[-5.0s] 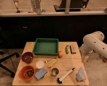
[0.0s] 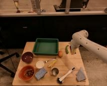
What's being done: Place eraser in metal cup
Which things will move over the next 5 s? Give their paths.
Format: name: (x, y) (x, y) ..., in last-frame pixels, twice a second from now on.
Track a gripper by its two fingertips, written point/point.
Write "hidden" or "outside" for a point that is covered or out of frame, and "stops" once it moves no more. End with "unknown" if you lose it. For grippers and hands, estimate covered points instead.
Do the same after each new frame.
robot's right gripper: (72, 54)/(69, 44) (70, 53)/(67, 43) (69, 53)/(65, 43) (68, 53)/(65, 43) (67, 53)/(64, 44) (66, 54)/(63, 45) (65, 54)/(61, 45) (64, 53)/(60, 44) (68, 53)/(63, 44) (70, 52)/(65, 44) (73, 51)/(66, 44)

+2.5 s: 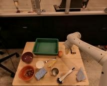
robot's right gripper: (66, 54)/(63, 45) (65, 54)/(61, 45) (64, 53)/(60, 44) (68, 53)/(63, 44) (70, 52)/(65, 44) (73, 51)/(66, 44) (77, 50)/(68, 44) (79, 51)/(70, 44) (78, 50)/(70, 44) (77, 49)/(69, 43) (78, 50)/(70, 44)

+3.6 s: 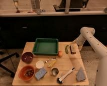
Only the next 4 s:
robot's right gripper: (79, 51)/(70, 45) (78, 50)/(69, 44) (77, 49)/(69, 44) (78, 50)/(70, 44) (78, 50)/(70, 44) (75, 50)/(67, 45) (75, 51)/(67, 46) (75, 51)/(67, 46) (75, 52)/(67, 47)

